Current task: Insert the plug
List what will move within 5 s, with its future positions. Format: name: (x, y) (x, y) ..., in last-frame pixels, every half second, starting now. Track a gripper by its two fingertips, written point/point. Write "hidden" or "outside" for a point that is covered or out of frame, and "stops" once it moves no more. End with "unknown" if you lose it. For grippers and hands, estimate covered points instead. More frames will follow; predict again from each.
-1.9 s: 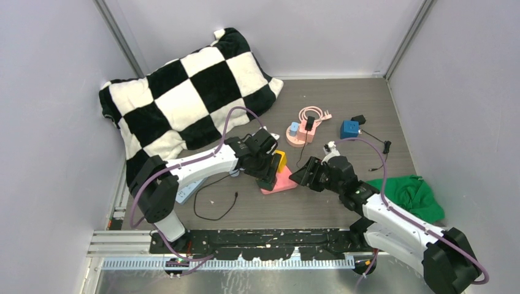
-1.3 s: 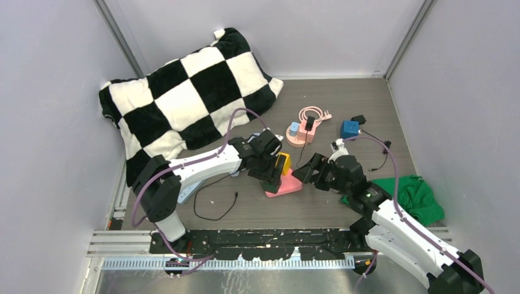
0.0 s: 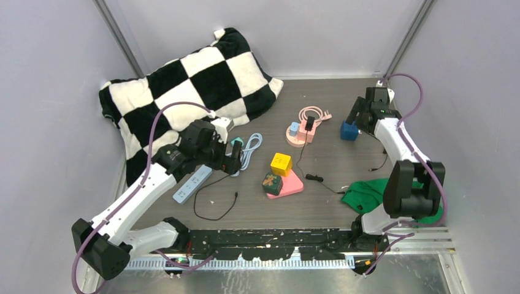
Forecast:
blue cube adapter: (350, 130) (349, 132) (349, 135) (345, 129) (314, 138) (286, 161) (269, 176) (266, 179) (264, 179) (266, 181) (256, 166)
robot's left gripper: (219, 156)/(241, 165) (211, 152)/(234, 161) (209, 152)/(232, 160) (221, 158)/(239, 171) (236, 153)/(243, 179) (254, 161)/(251, 188) (264, 167)/(257, 193) (265, 166)/(259, 192) (265, 165)/(259, 190) (264, 171)/(260, 189) (250, 156)/(259, 171)
robot's right gripper: (351, 123)/(371, 131) (344, 127)/(362, 133) (345, 131)/(359, 135) (342, 126)/(356, 132) (315, 136)/(328, 141) (283, 164)/(294, 167) (270, 173)/(281, 175) (267, 175)/(278, 176) (263, 174)/(274, 175) (263, 175)/(274, 176) (274, 164)/(291, 164)

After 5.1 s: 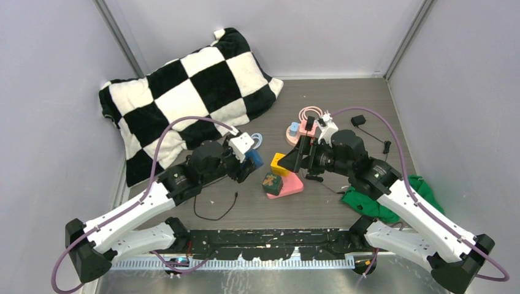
blue cube adapter: (252, 160) (235, 149) (207, 161) (192, 170) stops
robot's left gripper: (244, 152)/(255, 165) (222, 147)/(238, 147) (188, 160)/(203, 152) (180, 170)/(193, 159) (182, 177)/(194, 166) stops
robot's right gripper: (279, 162)/(297, 163) (291, 156)/(311, 159) (294, 161)/(314, 164) (297, 162)/(316, 164) (298, 165)/(318, 167) (299, 165)/(319, 168) (299, 165)/(319, 167) stops

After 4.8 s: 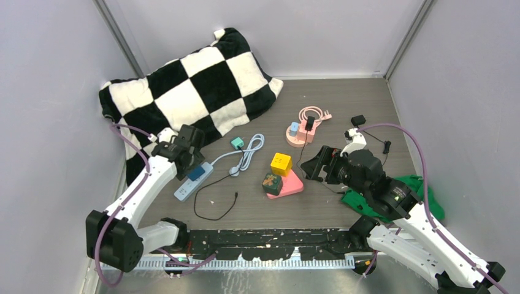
robot's left gripper: (184, 172)/(196, 161) (184, 176)/(196, 164) (184, 177)/(195, 166) (184, 178)/(195, 166) (185, 178)/(195, 166) (186, 177)/(197, 166) (188, 181)/(199, 170) (189, 182)/(203, 166) (185, 168)/(206, 152) (197, 160)/(221, 162) (192, 158)/(217, 162)
robot's right gripper: (302, 165)/(323, 167) (303, 166)/(324, 168) (304, 167)/(325, 168) (305, 166)/(326, 168) (306, 166)/(328, 168) (307, 166)/(329, 168) (308, 167)/(330, 169) (309, 168)/(331, 169) (309, 156)/(334, 159) (349, 120)/(361, 127) (351, 117)/(365, 124)

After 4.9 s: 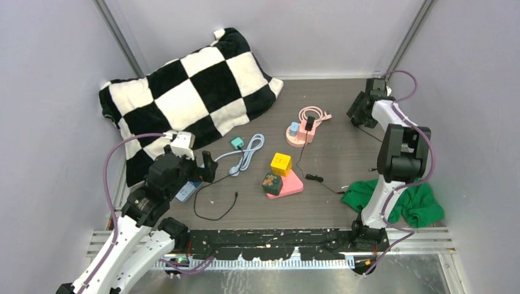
black plug with cable: (358, 120) (358, 121) (355, 123) (353, 127) (343, 119) (310, 128) (280, 138) (262, 143) (250, 148) (246, 152) (236, 153)
robot's left gripper: (193, 158)/(217, 162) (192, 158)/(217, 163) (191, 158)/(216, 163) (191, 158)/(216, 163) (191, 159)/(216, 165) (201, 160)/(224, 163) (224, 156)/(242, 153) (235, 156)/(250, 152) (236, 157)/(249, 150) (238, 155)/(244, 152) (239, 157)/(241, 155)
robot's right gripper: (351, 117)/(366, 125) (352, 121)/(362, 124) (345, 125)/(354, 128) (348, 128)/(350, 129) (338, 121)/(339, 122) (303, 128)/(305, 128) (275, 150)/(276, 149) (255, 156)/(255, 155) (246, 159)/(247, 158) (243, 162)/(243, 161) (239, 166)/(244, 161)

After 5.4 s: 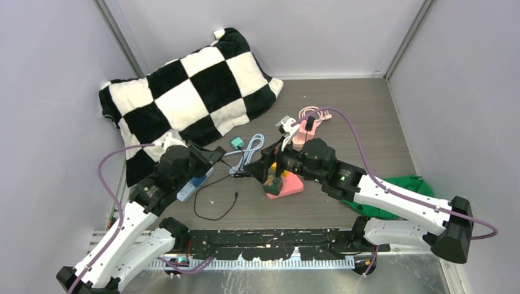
black plug with cable: (217, 153) (191, 156) (185, 163) (187, 164) (184, 157) (174, 137) (172, 134) (175, 145) (181, 157) (184, 170) (186, 167)
robot's left gripper: (216, 157)/(219, 153) (191, 160)/(193, 154) (187, 165)/(186, 159) (192, 168)/(191, 163) (190, 166)/(188, 160) (174, 149)/(175, 144) (155, 119)/(161, 117) (167, 141)/(172, 141) (183, 157)/(188, 159) (182, 172)/(186, 175) (185, 169)/(188, 172)
robot's right gripper: (244, 166)/(260, 151) (252, 167)/(270, 154) (256, 166)/(274, 153) (256, 168)/(275, 156) (257, 169)/(276, 157) (260, 170)/(279, 157) (262, 170)/(281, 158) (263, 172)/(283, 159) (259, 178)/(278, 165) stops

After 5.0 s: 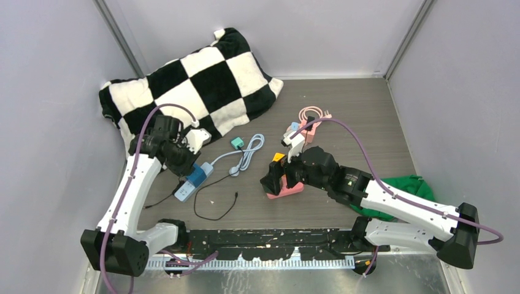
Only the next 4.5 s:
robot's right gripper: (262, 180)/(280, 166) (265, 180)/(283, 166) (266, 179)/(285, 166) (267, 178)/(286, 165) (267, 178)/(287, 165) (268, 178)/(287, 165) (268, 178)/(288, 165) (269, 178)/(289, 165) (271, 179)/(291, 167) (273, 180)/(293, 168)

